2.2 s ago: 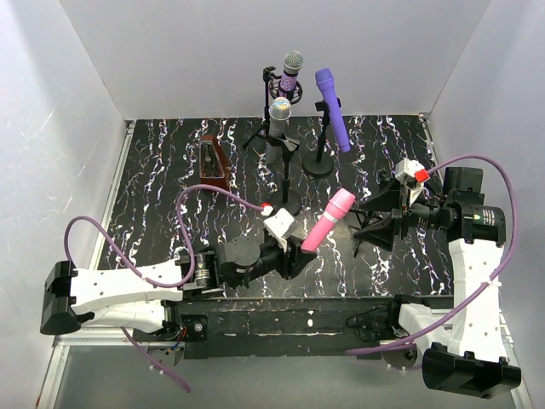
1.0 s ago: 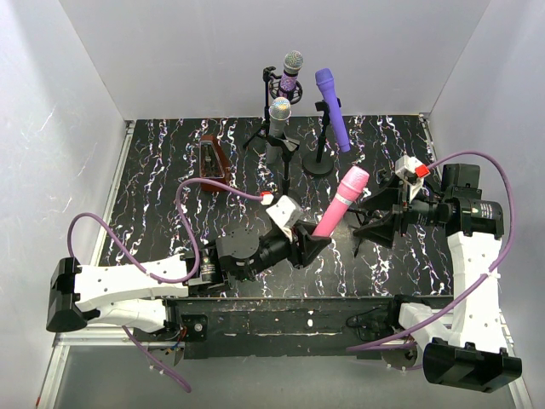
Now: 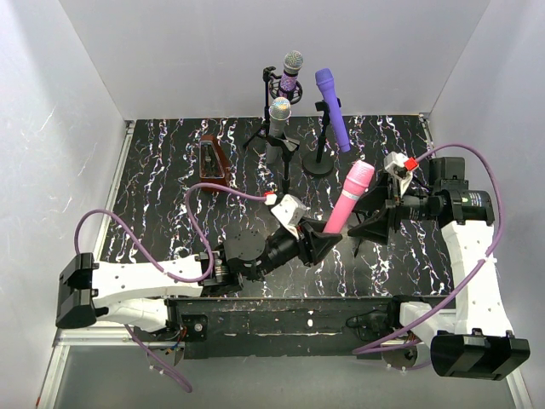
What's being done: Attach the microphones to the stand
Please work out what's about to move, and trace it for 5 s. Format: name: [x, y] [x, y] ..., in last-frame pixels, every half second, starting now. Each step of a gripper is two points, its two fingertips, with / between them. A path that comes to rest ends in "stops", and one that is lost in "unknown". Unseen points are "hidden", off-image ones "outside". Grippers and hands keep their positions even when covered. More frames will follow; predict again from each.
pink microphone: [348, 199] [350, 187] [353, 183] [361, 181] [368, 178] [390, 159] [427, 143] [437, 138] [437, 137] [434, 137] [431, 137]
robot's left gripper: [332, 225]/[341, 233] [338, 217]/[347, 224] [339, 211]/[349, 218] [345, 209]/[355, 216] [353, 204]/[363, 210] [324, 199]/[354, 219] [287, 229]/[313, 248] [287, 233]/[313, 252] [283, 235]/[308, 254] stops
robot's right gripper: [347, 231]/[348, 207] [346, 216]/[349, 195] [350, 210]/[346, 191] [348, 200]/[344, 190] [346, 190]/[345, 186] [365, 165]/[366, 158] [407, 137]/[419, 133] [419, 132]/[432, 129] [414, 138]/[426, 136] [414, 139]/[425, 137] [405, 147]/[415, 145]

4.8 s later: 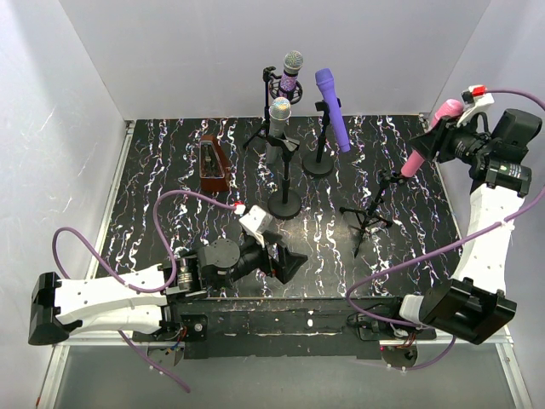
pink microphone: [432, 137] [429, 137] [427, 136] [428, 124] [432, 126] stops
robot's left gripper: [282, 236]/[307, 255] [281, 236]/[306, 255] [280, 236]/[305, 255] [276, 237]/[301, 255] [271, 236]/[296, 255] [268, 237]/[293, 256] [276, 243]/[299, 265] [294, 248]/[314, 275] [310, 252]/[326, 283] [316, 256]/[330, 288] [324, 256]/[337, 287]
robot's right gripper: [409, 141]/[419, 139] [404, 148]/[414, 145] [402, 150]/[412, 147] [395, 163]/[414, 159] [398, 174]/[423, 169] [400, 184]/[426, 177] [394, 202]/[420, 193] [387, 217]/[410, 206] [379, 229]/[400, 216] [374, 232]/[393, 219] [373, 233]/[391, 219]

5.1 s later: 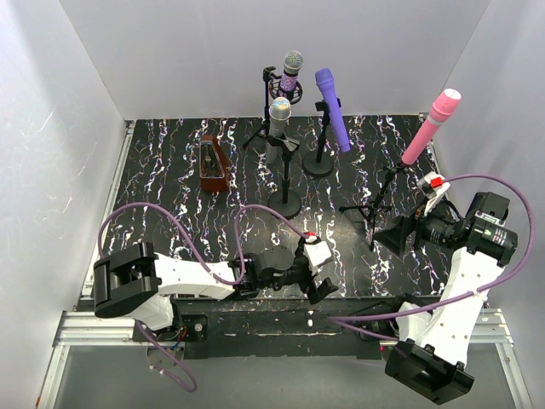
pink microphone: [432, 126] [432, 126] [432, 126] [432, 126] [432, 126] [432, 125] [424, 121] [396, 112] [377, 105] stops
black tripod microphone stand: [376, 203] [376, 203] [376, 203] [376, 203] [376, 203] [376, 202] [368, 198] [350, 190] [339, 186] stops
robot's left gripper: [325, 256]/[338, 287] [330, 254]/[343, 285] [332, 242]/[347, 271] [351, 218]/[366, 243] [372, 193]/[386, 212] [384, 182]/[392, 191] [385, 180]/[387, 182] [356, 167]/[358, 169] [345, 165]/[348, 167] [340, 165]/[348, 170] [328, 181]/[347, 200]
robot's right gripper: [373, 233]/[391, 219] [373, 233]/[390, 219] [373, 231]/[390, 218] [377, 222]/[395, 210] [386, 196]/[406, 186] stops

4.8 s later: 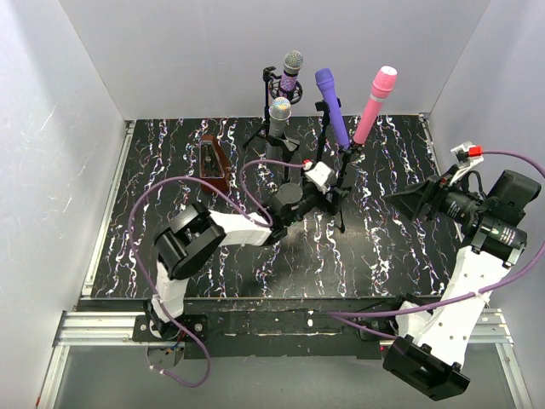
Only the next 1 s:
robot's left gripper: [328, 175]/[348, 191] [297, 214]/[311, 244] [172, 174]/[202, 171]
robot's right gripper: [386, 196]/[405, 186] [390, 206]/[417, 197] [406, 198]/[438, 200]

